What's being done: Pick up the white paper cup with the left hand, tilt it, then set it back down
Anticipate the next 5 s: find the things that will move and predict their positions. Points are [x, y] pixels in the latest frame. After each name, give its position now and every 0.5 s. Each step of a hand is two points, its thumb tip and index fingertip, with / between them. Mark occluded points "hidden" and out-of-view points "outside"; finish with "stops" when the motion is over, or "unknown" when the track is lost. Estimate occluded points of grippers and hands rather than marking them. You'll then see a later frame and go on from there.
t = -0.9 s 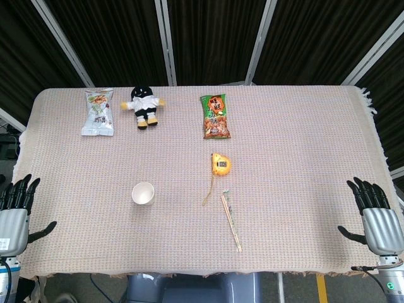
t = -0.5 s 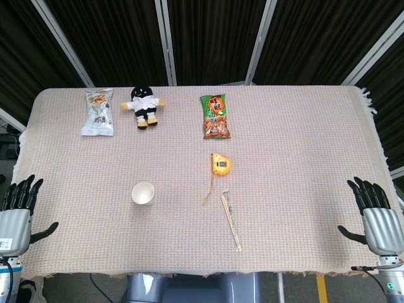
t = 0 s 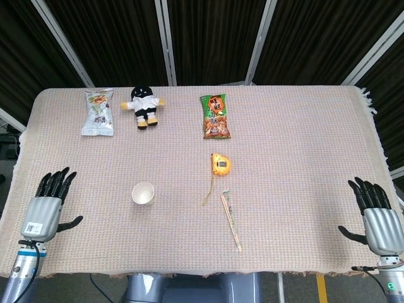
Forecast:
white paper cup: [143, 194] [143, 194] [144, 194] [145, 195] [153, 194] [146, 194] [137, 190] [136, 190] [136, 191] [143, 191] [156, 191]
left robot hand: [82, 217]/[76, 173] [110, 210]/[114, 173] [135, 208]/[141, 174] [143, 205]/[147, 182] [154, 203]/[156, 183] [144, 202]/[145, 183] [134, 202]/[134, 172] [134, 200]/[138, 173] [141, 201]/[144, 181] [150, 200]/[151, 183] [165, 199]/[163, 181]

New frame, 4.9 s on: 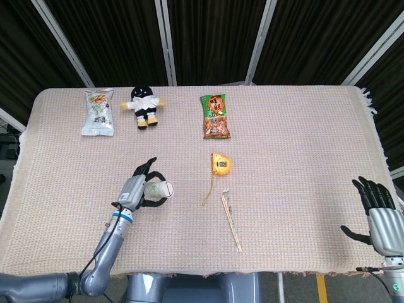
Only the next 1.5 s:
white paper cup: [158, 190] [151, 193] [145, 193] [144, 193]
left robot hand: [166, 198]/[165, 181] [159, 201]/[157, 184] [149, 200]/[145, 179] [128, 201]/[122, 166]

